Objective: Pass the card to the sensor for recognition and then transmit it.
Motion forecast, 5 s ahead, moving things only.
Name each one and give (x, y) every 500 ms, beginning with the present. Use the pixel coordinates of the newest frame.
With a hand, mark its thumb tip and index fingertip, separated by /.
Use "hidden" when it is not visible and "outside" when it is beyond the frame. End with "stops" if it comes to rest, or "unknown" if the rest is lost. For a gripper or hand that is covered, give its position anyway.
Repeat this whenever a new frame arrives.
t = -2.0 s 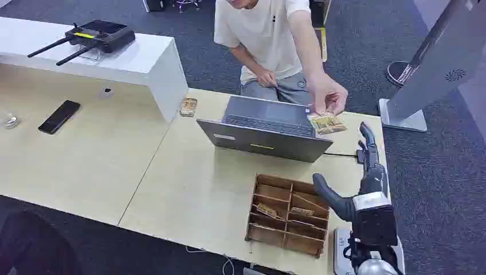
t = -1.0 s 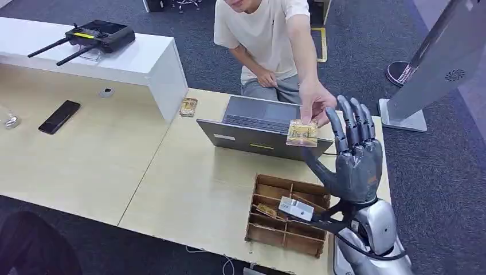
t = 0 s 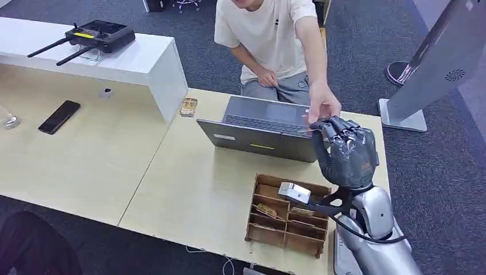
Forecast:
yellow printed card: (311, 129) (310, 136) (308, 144) (310, 161) (313, 163) (316, 163) (319, 163) (326, 170) (338, 176) (353, 181) (356, 182)
robot hand: (316, 131)/(311, 126) (315, 138)/(310, 132) (314, 147)/(309, 140) (319, 163)/(313, 157) (324, 164)/(318, 158) (326, 165)/(320, 159) (329, 165)/(323, 159) (335, 171)/(329, 165) (348, 176)/(342, 170) (363, 179)/(356, 174) (365, 178)/(359, 173)
human hand on the right: (312, 123)/(320, 122) (298, 111)/(305, 113) (285, 100)/(290, 105) (278, 100)/(283, 104) (289, 100)/(294, 105) (291, 102)/(297, 106) stops
human hand on the left: (276, 80)/(276, 86) (278, 79)/(276, 85) (274, 77)/(271, 83) (238, 77)/(234, 82) (214, 91)/(210, 95) (214, 93)/(210, 97) (216, 93)/(211, 97) stops

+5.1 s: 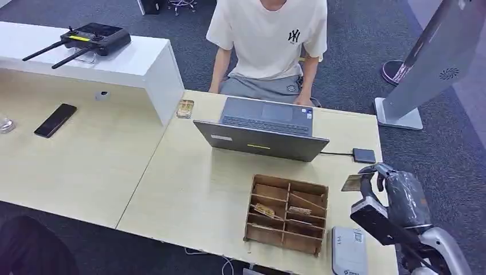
yellow printed card: (357, 182) (352, 180) (349, 179) (349, 180) (349, 181) (349, 182) (352, 187) (356, 195) (361, 206) (365, 216) (371, 228)
robot hand: (365, 178)/(359, 172) (360, 174)/(354, 169) (357, 174)/(351, 169) (357, 175)/(351, 170) (357, 176)/(351, 171) (358, 177)/(351, 172) (359, 181)/(353, 176) (362, 188)/(356, 183) (364, 197)/(360, 192) (367, 205)/(364, 201) (371, 217)/(368, 213)
human hand on the right: (294, 103)/(300, 107) (294, 103)/(300, 107) (291, 101)/(298, 105) outside outside outside (290, 103)/(297, 106) (293, 103)/(300, 107) (299, 105)/(305, 109) (305, 106)/(310, 110) (306, 107)/(311, 111)

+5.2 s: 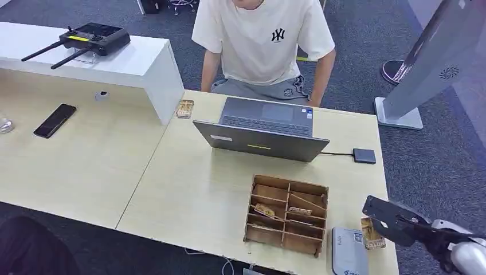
yellow printed card: (373, 233) (367, 241) (361, 248) (356, 246) (354, 243) (356, 241) (359, 227) (356, 198) (341, 171) (317, 147) (297, 133)
robot hand: (373, 222)/(370, 217) (368, 230)/(365, 225) (362, 236)/(359, 232) (358, 234)/(354, 229) (355, 231)/(352, 226) (357, 230)/(353, 225) (361, 217)/(357, 212) (361, 188)/(357, 182) (349, 162)/(345, 154) (329, 138)/(323, 131) (312, 123)/(307, 114)
human hand on the left: (210, 94)/(206, 98) (211, 94)/(206, 98) (212, 93)/(207, 97) (207, 91)/(196, 90) (270, 62)/(272, 68) (281, 24)/(286, 28) (287, 1)/(293, 3) outside outside outside (223, 93)/(221, 100)
bystander's hand: outside outside outside outside outside outside outside outside (379, 165)/(370, 155) (392, 171)/(382, 162) (465, 198)/(451, 189)

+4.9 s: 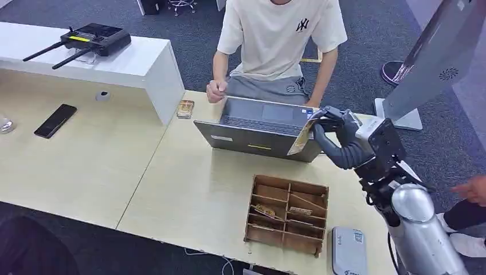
yellow printed card: (301, 137) (281, 120) (261, 97) (256, 89) (250, 82) (264, 84) (341, 123) (336, 128) (336, 130) stops
robot hand: (316, 127)/(311, 118) (295, 109)/(289, 100) (274, 89)/(270, 79) (269, 82)/(267, 74) (263, 90)/(269, 76) (257, 101)/(272, 77) (259, 109)/(269, 75) (274, 130)/(268, 126) (287, 153)/(278, 155) (294, 169)/(287, 169) (297, 186)/(292, 184)
human hand on the right: (305, 107)/(311, 112) (308, 104)/(313, 109) (270, 72)/(267, 63) (248, 83)/(250, 91) (246, 81)/(247, 89) (266, 82)/(267, 87) (337, 120)/(346, 121) (333, 122)/(339, 125) stops
human hand on the left: (223, 90)/(222, 96) (219, 106)/(213, 112) (221, 111)/(214, 115) stops

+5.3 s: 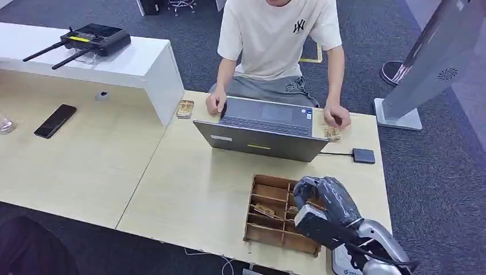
robot hand: (298, 197)/(295, 193) (295, 210)/(292, 207) (300, 218)/(298, 213) (296, 228)/(291, 207) (295, 230)/(290, 215) (296, 231)/(289, 214) (296, 232)/(291, 219) (297, 230)/(294, 221) (298, 228)/(293, 216) stops
human hand on the right: (334, 125)/(342, 128) (322, 127)/(329, 131) (327, 132)/(333, 138) (328, 131)/(333, 137) (324, 128)/(330, 138) (323, 129)/(328, 134) (322, 129)/(330, 135) stops

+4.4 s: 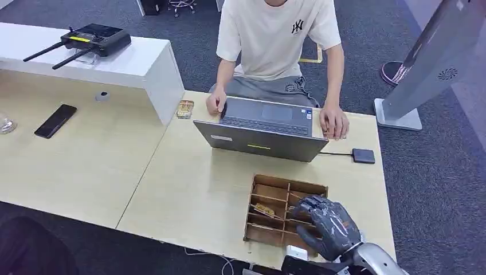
robot hand: (298, 229)/(292, 215) (299, 228)/(292, 214) (301, 225)/(298, 218) (303, 223)/(303, 216) (305, 227)/(304, 220) (306, 227)/(305, 220) (306, 227)/(305, 220) (306, 222)/(305, 215) (309, 211)/(308, 205) (306, 217)/(300, 181) (301, 220)/(295, 188)
human hand on the right: (324, 131)/(330, 137) (324, 131)/(331, 137) (324, 131)/(332, 137) (324, 130)/(331, 137) (325, 130)/(331, 137) (325, 130)/(332, 137) (325, 130)/(332, 137) (325, 129)/(332, 137) (325, 128)/(332, 136) (321, 125)/(327, 130) (308, 100)/(314, 106)

